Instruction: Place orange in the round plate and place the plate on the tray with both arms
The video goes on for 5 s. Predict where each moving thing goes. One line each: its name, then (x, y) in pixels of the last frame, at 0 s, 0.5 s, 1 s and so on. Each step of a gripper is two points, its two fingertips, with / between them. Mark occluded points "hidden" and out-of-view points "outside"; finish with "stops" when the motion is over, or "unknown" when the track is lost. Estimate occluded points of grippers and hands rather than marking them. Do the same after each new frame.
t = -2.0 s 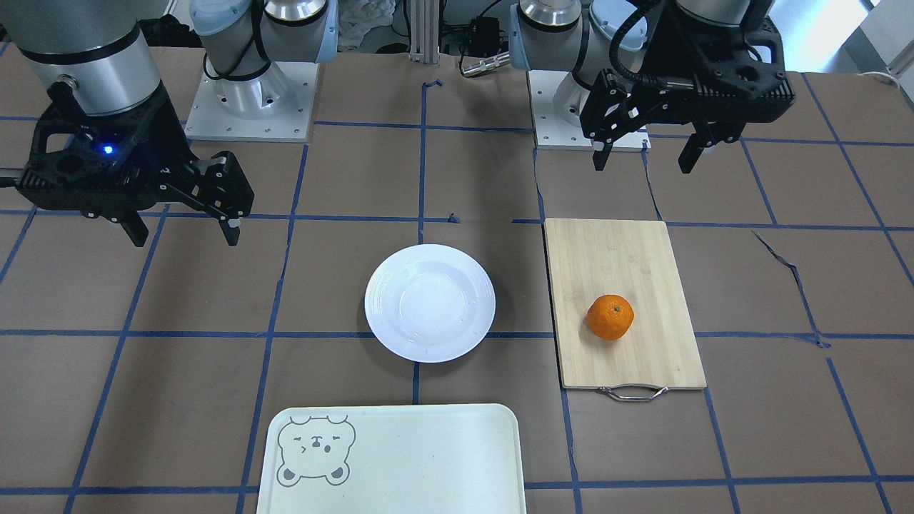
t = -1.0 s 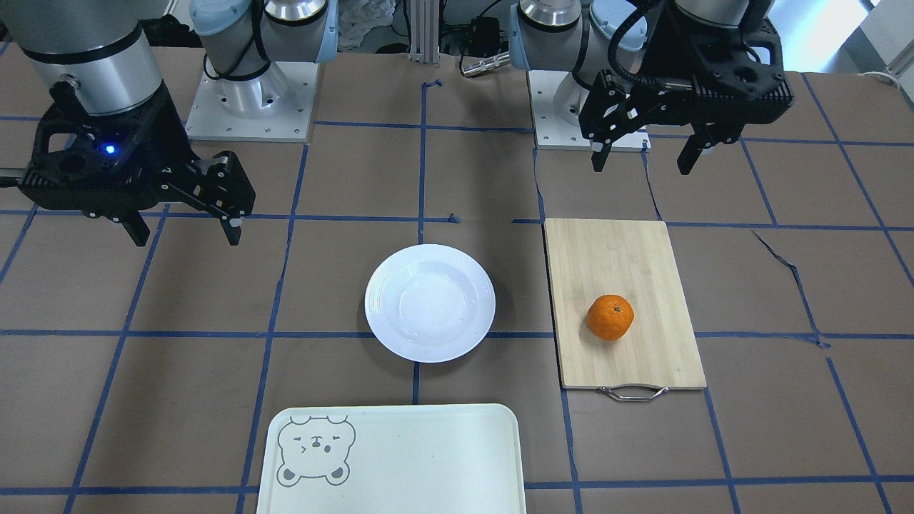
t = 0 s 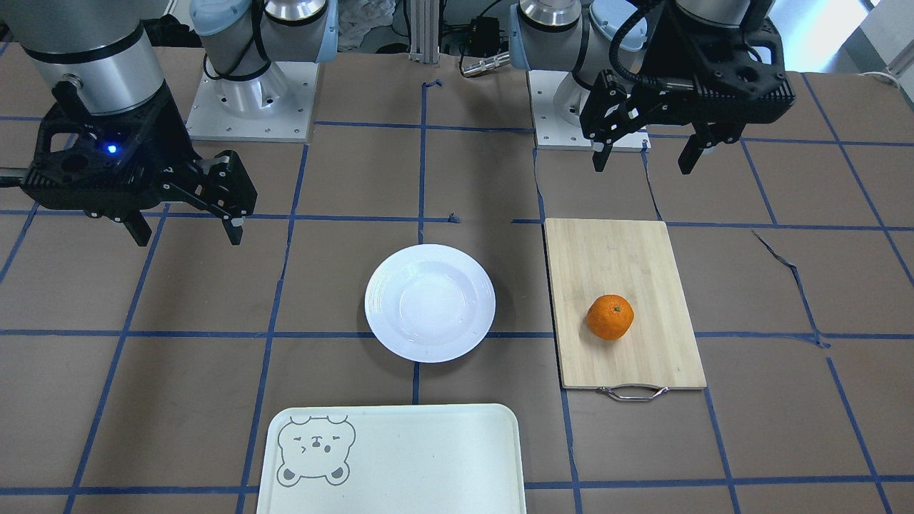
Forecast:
orange: (610, 317) (610, 317) (610, 317) (610, 317) (610, 317) (610, 317) (608, 316) (607, 316) (598, 314) (562, 304) (522, 295)
robot's left gripper: (680, 166)/(601, 166) (679, 167)/(601, 167) (678, 170)/(601, 170) (661, 219)/(590, 220) (644, 303)/(585, 306) (649, 314)/(594, 317) (641, 316)/(589, 319) (636, 319)/(585, 321) (628, 318)/(590, 319) (609, 313)/(569, 315) (519, 292)/(479, 296)
robot's right gripper: (236, 240)/(151, 241) (235, 240)/(151, 241) (234, 240)/(150, 240) (234, 240)/(150, 240) (235, 240)/(150, 240) (233, 240)/(148, 240) (232, 237)/(147, 238) (232, 241)/(147, 241) (225, 239)/(139, 238) (229, 238)/(144, 238) (224, 230)/(137, 229)

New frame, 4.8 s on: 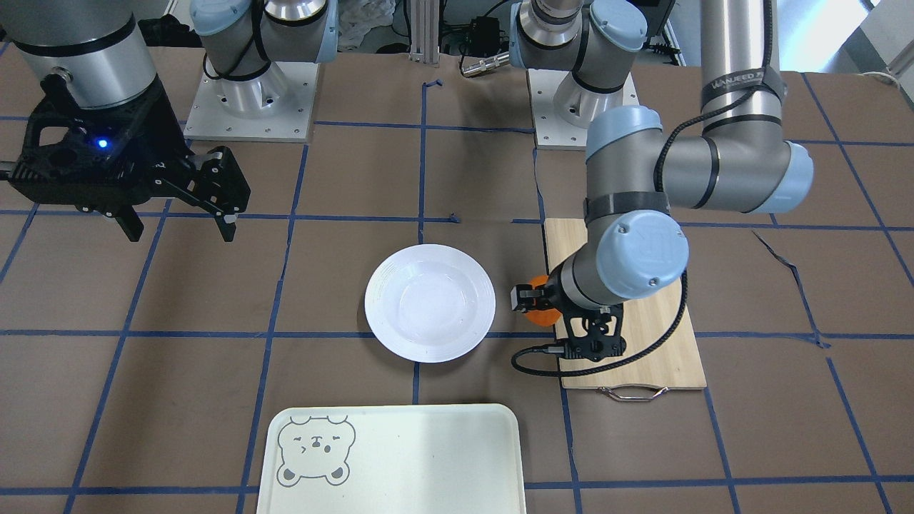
orange: (544, 300) (498, 290) (452, 280) (438, 280) (437, 285) (437, 288) stops
robot's left gripper: (567, 301)/(526, 303) (481, 295)/(442, 300) (465, 297)/(423, 302) (488, 292)/(434, 300) (598, 256)/(533, 263) (637, 201)/(562, 201) (642, 181)/(567, 181) (638, 171)/(566, 169) (649, 170)/(577, 170) stops
robot's right gripper: (228, 236)/(143, 236) (228, 215)/(144, 214) (228, 229)/(146, 226) (247, 265)/(173, 263) (319, 289)/(262, 292) (372, 301)/(327, 309) (392, 298)/(352, 309) (404, 294)/(365, 304) (406, 294)/(369, 298) (408, 290)/(379, 293) (404, 292)/(394, 293)

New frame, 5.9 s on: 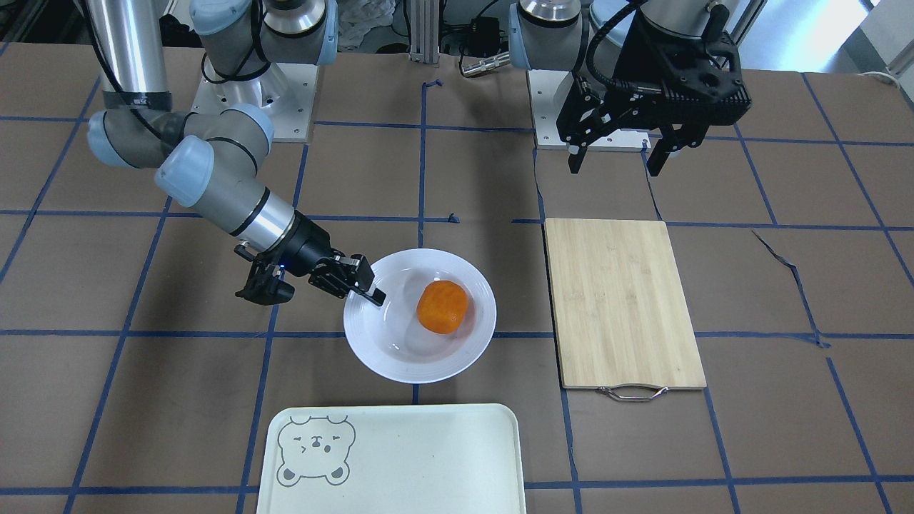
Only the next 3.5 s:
orange: (443, 307) (398, 353) hidden hidden hidden (383, 513) stops
white round plate: (420, 314) (393, 383) (378, 452) (365, 512) stops
robot's right gripper: (382, 302)/(379, 303) (355, 363)/(352, 362) (321, 477)/(318, 475) (323, 508)/(319, 504) (337, 491)/(329, 480) (337, 451)/(306, 424) (260, 403)/(208, 382) (243, 303)/(176, 290)

